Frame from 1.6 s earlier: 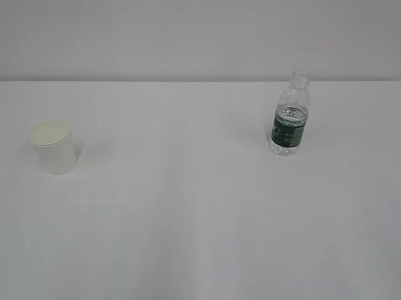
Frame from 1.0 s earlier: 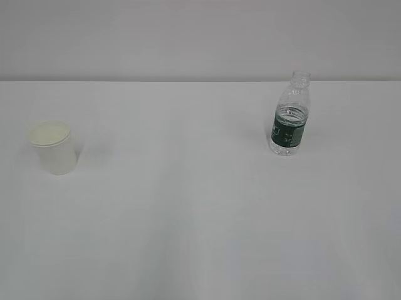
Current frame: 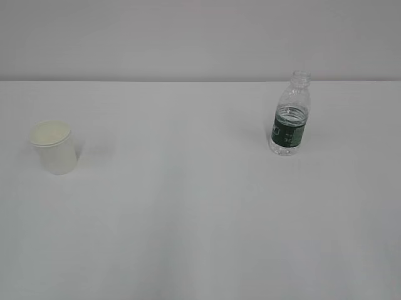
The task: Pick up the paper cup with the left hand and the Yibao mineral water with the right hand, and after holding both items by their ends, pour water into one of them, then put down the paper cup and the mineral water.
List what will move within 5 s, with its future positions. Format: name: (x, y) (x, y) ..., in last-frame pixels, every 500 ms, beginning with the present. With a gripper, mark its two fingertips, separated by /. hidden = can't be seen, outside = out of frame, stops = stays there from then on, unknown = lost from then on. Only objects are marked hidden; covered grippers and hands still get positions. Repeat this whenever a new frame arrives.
robot's left gripper: outside outside outside outside outside outside outside outside outside outside outside/(25, 173)
robot's right gripper: outside outside outside outside outside outside outside outside outside (389, 114)/outside (386, 113)/outside

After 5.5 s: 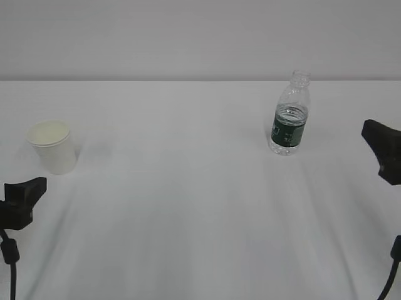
robot's left gripper: (2, 174)/(41, 180) outside/(39, 170) outside/(34, 170) outside/(32, 177) (1, 185)/(37, 188) (22, 168)/(56, 171) (31, 164)/(64, 166) (38, 163)/(70, 164) (29, 162)/(62, 162) (37, 158)/(69, 159) (45, 150)/(75, 151)
robot's right gripper: (368, 127)/outside (331, 142)/(368, 134) (328, 158)/(363, 154) (330, 149)/(366, 144) (314, 158)/(347, 149) (311, 159)/(344, 150) (309, 156)/(341, 147) (302, 156)/(334, 147) (293, 155)/(323, 147) (290, 145)/(319, 137) (290, 145)/(319, 137)

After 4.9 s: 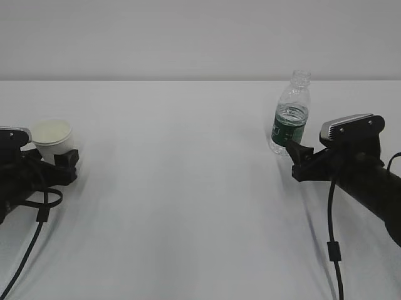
white paper cup: (55, 146) (56, 141) (57, 143) (58, 142) (61, 133) (66, 128) (71, 123) (81, 124) (89, 120) (104, 123) (111, 115)
clear water bottle with green label: (290, 116) (290, 116) (290, 116) (291, 116) (291, 115) (291, 115) (292, 114) (291, 114) (288, 113) (284, 94) (284, 76)
robot's left gripper: (45, 153)/(76, 154) (46, 144)/(76, 145) (49, 154)/(76, 155) (52, 154)/(74, 155) (57, 144)/(79, 146) (63, 140)/(85, 143) (68, 134)/(89, 138) (78, 136)/(98, 141) (85, 128)/(104, 134) (105, 136)/(121, 143) (112, 124)/(126, 133)
robot's right gripper: (290, 145)/(319, 137) (290, 142)/(319, 134) (290, 142)/(319, 134) (288, 134)/(318, 126) (281, 140)/(309, 131) (276, 140)/(307, 133) (273, 132)/(303, 127) (272, 135)/(300, 129) (269, 137)/(290, 131) (268, 121)/(289, 110) (268, 107)/(288, 91)

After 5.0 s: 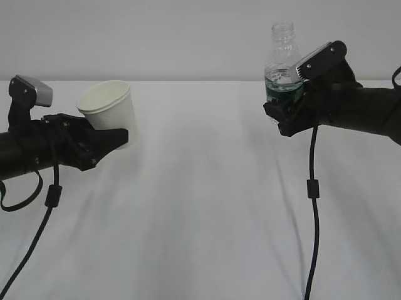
white paper cup: (109, 114) (135, 123) (161, 133) (181, 136) (197, 135) (212, 135) (216, 143) (221, 149) (228, 154) (229, 157) (228, 159)
clear water bottle with green label: (284, 76) (280, 78) (275, 80) (274, 85) (274, 93) (275, 100) (278, 105) (282, 109) (286, 111) (285, 112) (282, 113)
robot's left gripper: (111, 125)/(125, 133) (144, 145)/(156, 156) (165, 142)/(177, 155) (170, 153)/(182, 167) (203, 135)/(215, 150) (207, 145)/(219, 162) (210, 155)/(222, 171) (214, 153)/(225, 169) (223, 162)/(234, 180) (221, 167)/(233, 185) (221, 167)/(233, 184)
robot's right gripper: (269, 108)/(289, 92) (262, 114)/(279, 96) (262, 115)/(277, 93) (265, 122)/(278, 98) (269, 128)/(280, 102) (273, 133)/(281, 106) (278, 136)/(284, 107) (286, 137)/(290, 108) (290, 137)/(293, 107) (291, 131)/(293, 100) (285, 133)/(283, 104)

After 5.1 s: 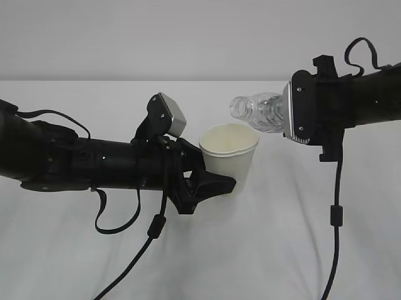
clear water bottle with green label: (281, 113) (282, 109) (284, 105) (284, 105) (283, 107) (284, 107) (284, 104) (280, 101) stops
robot's right gripper: (287, 133)/(284, 104) (291, 132)/(288, 104) (293, 123)/(290, 94) (293, 122)/(289, 93) (295, 122)/(288, 93) (297, 121)/(289, 93) (297, 110)/(289, 82) (294, 108)/(284, 81) stops

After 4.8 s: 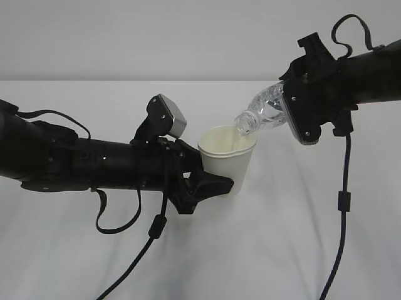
white paper cup: (227, 160) (227, 161) (226, 166) (226, 166) (227, 166) (227, 166) (227, 168) (227, 167) (225, 163) (217, 152) (188, 134)
clear water bottle with green label: (281, 101) (281, 99) (279, 96) (278, 97) (276, 98) (275, 99) (276, 99) (275, 98) (273, 95) (268, 87) (262, 77)
robot's left gripper: (219, 168)/(230, 185) (219, 169)/(230, 186) (219, 173)/(230, 190) (219, 173)/(230, 190) (219, 174)/(230, 190) (219, 174)/(230, 191) (219, 176)/(230, 193) (219, 176)/(230, 193) (218, 171)/(229, 187) (209, 160)/(221, 175) (180, 141)/(193, 152)
robot's right gripper: (295, 107)/(284, 81) (295, 105)/(284, 79) (294, 101)/(284, 76) (289, 102)/(278, 77) (289, 101)/(278, 76) (291, 100)/(279, 76) (291, 100)/(279, 76) (291, 100)/(279, 76) (286, 103)/(278, 76) (278, 106)/(279, 78) (267, 108)/(277, 83)

